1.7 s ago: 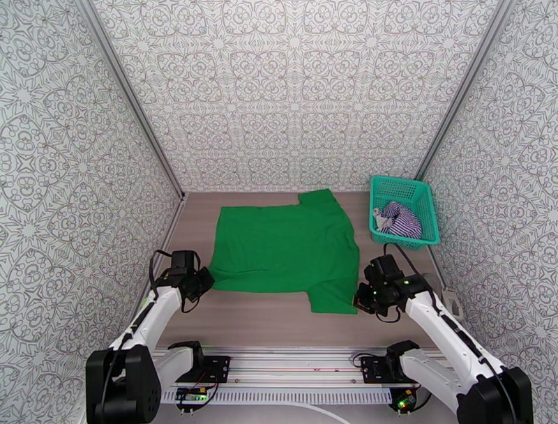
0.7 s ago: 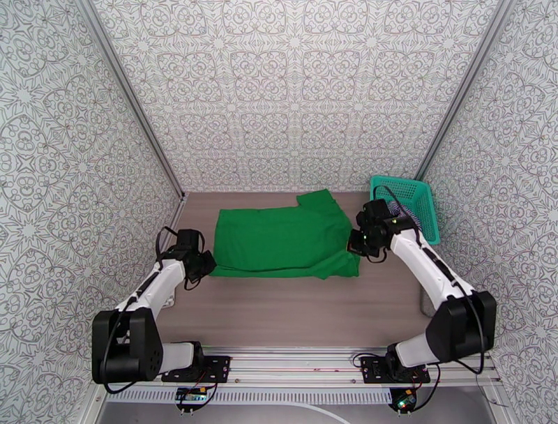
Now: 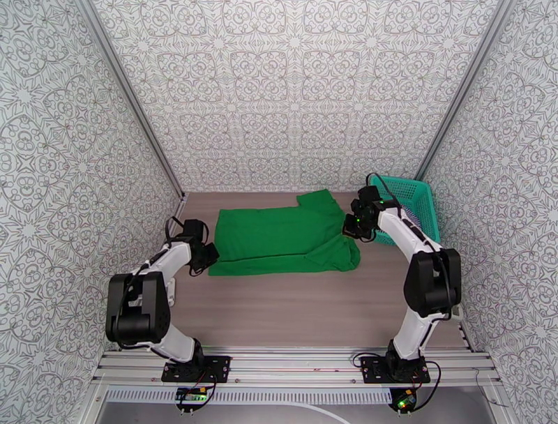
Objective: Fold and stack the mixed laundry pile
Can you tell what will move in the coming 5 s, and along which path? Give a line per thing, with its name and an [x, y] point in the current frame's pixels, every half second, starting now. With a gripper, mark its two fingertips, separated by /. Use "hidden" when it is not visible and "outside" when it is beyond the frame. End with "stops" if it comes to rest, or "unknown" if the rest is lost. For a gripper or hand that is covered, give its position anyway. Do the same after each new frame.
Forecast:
left gripper: [217, 260]/[215, 262] [221, 261]/[216, 265] [226, 262]/[216, 268] [226, 262]/[215, 269] [225, 262]/[214, 269] [223, 261]/[212, 269] [224, 257]/[211, 264] [225, 253]/[210, 260] [219, 254]/[207, 263] [232, 239]/[218, 246] [235, 257]/[221, 265]
right gripper: [343, 233]/[344, 235] [341, 233]/[345, 235] [340, 232]/[347, 236] [343, 238]/[350, 243] [349, 249]/[356, 253] [355, 260]/[362, 263] [335, 257]/[344, 261] [315, 253]/[326, 257] [323, 256]/[335, 260] [323, 245]/[336, 250] [324, 256]/[338, 263]

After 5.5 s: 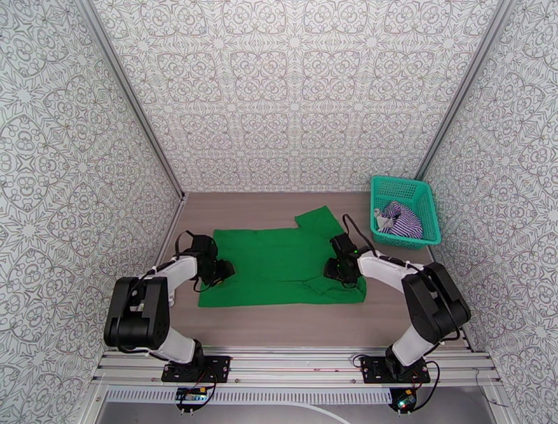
left gripper: [233, 275]/[217, 284] [230, 252]/[215, 260] [228, 229]/[214, 236] [226, 229]/[213, 235] [223, 228]/[214, 233] [220, 230]/[215, 232] [219, 230]/[215, 232] [220, 230]/[213, 233] stops
right gripper: [325, 276]/[340, 283] [324, 246]/[337, 251] [323, 217]/[335, 220] [324, 216]/[335, 220] [326, 215]/[335, 218] [328, 213]/[337, 216] [331, 210]/[341, 214] [333, 215]/[342, 219] [335, 220]/[344, 223] stops

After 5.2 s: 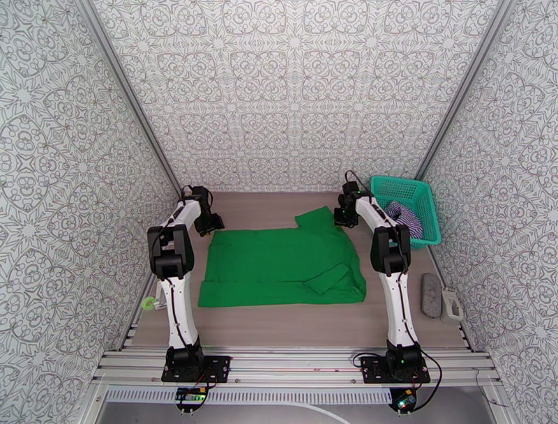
left gripper: [222, 229]/[210, 235] [222, 229]/[211, 234] [221, 229]/[213, 234] [219, 230]/[216, 232] [218, 229]/[215, 230] [214, 236]/[211, 237] [210, 253]/[208, 255] [210, 263]/[204, 268] [234, 250]/[222, 256] [237, 252]/[226, 258] [240, 254]/[228, 259]
right gripper: [335, 224]/[344, 227] [334, 224]/[342, 227] [334, 224]/[340, 227] [337, 225]/[338, 227] [339, 223]/[341, 225] [347, 229]/[349, 231] [351, 247]/[353, 249] [350, 258]/[357, 263] [307, 237]/[318, 239] [303, 239]/[314, 241] [302, 241]/[311, 243]

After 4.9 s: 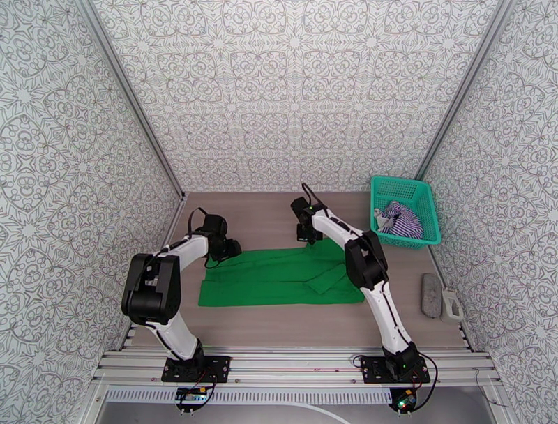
left gripper: [240, 254]/[228, 259] [240, 256]/[228, 261] [239, 259]/[226, 264] [237, 261]/[223, 266] [236, 262]/[223, 268] [237, 263]/[224, 268] [237, 263]/[224, 268] [236, 263]/[223, 269] [228, 260]/[214, 268] [228, 255]/[214, 261] [231, 266]/[218, 273]
right gripper: [300, 241]/[311, 243] [310, 252]/[314, 254] [315, 266]/[321, 270] [313, 253]/[323, 259] [316, 250]/[328, 256] [327, 262]/[339, 270] [340, 278]/[351, 287] [331, 268]/[344, 276] [333, 262]/[347, 271] [333, 260]/[347, 269] [320, 259]/[333, 268]

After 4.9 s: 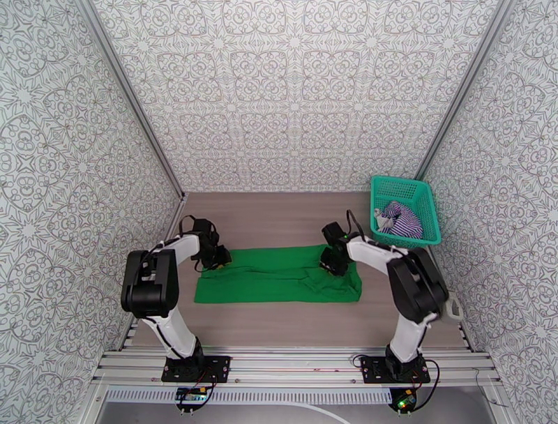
green t-shirt: [279, 275] [282, 269] [286, 262] [285, 260] [290, 267] [300, 268] [300, 268] [300, 268] [301, 263] stops
left gripper: [229, 262]/[216, 269] [237, 281]/[224, 290] [245, 287]/[233, 296] [245, 282]/[233, 288] [258, 299]/[245, 303] [283, 322]/[269, 325] [276, 290]/[263, 295] [284, 301]/[270, 304] [286, 300]/[273, 304] [284, 295]/[271, 300] [282, 298]/[269, 304]
right gripper: [321, 265]/[334, 275] [316, 235]/[328, 243] [314, 220]/[327, 227] [319, 233]/[331, 240] [318, 232]/[331, 236] [313, 225]/[326, 229] [318, 228]/[331, 232] [316, 242]/[329, 246] [312, 234]/[325, 237] [313, 234]/[326, 237] [317, 254]/[331, 259]

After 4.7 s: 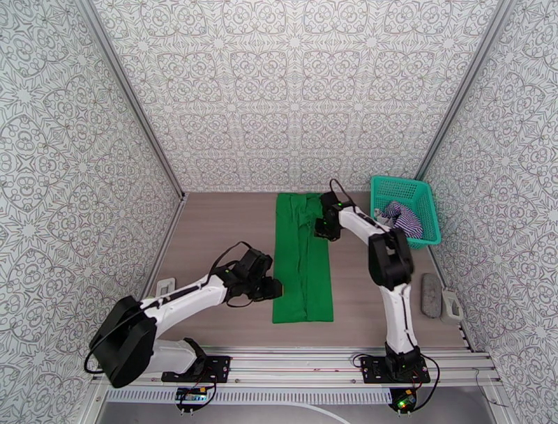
green t-shirt: [303, 259] [303, 259] [303, 259] [303, 259] [303, 259] [303, 261] [305, 260] [305, 253] [305, 242] stops
left gripper: [282, 293]/[270, 298] [282, 302]/[268, 308] [282, 310]/[266, 317] [281, 317]/[264, 324] [277, 320]/[269, 323] [276, 323]/[273, 324] [279, 312]/[277, 313] [280, 291]/[278, 293] [280, 261]/[278, 263] [281, 245]/[279, 247] [282, 241]/[276, 244]
right gripper: [315, 236]/[328, 239] [319, 267]/[334, 272] [323, 298]/[340, 305] [323, 317]/[341, 325] [324, 317]/[336, 323] [330, 320]/[333, 322] [335, 315]/[337, 316] [335, 295]/[337, 297] [329, 259]/[330, 261] [323, 240]/[325, 242] [321, 239]/[327, 242]

